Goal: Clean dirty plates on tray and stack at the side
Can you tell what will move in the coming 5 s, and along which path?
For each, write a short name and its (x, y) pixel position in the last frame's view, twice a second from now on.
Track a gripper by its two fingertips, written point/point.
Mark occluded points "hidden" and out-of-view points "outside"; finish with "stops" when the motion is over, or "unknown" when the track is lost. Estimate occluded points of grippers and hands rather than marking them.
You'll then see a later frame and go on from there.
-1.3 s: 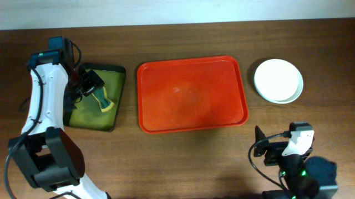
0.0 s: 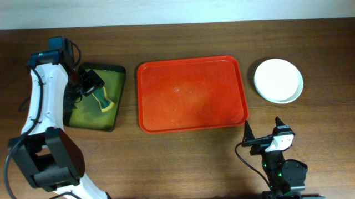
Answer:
robot's left gripper: (77, 107)/(100, 89) (77, 107)/(100, 89) (74, 108)/(98, 91) (89, 128)/(116, 117) (85, 130)/(111, 122) (88, 127)/(118, 124) stops

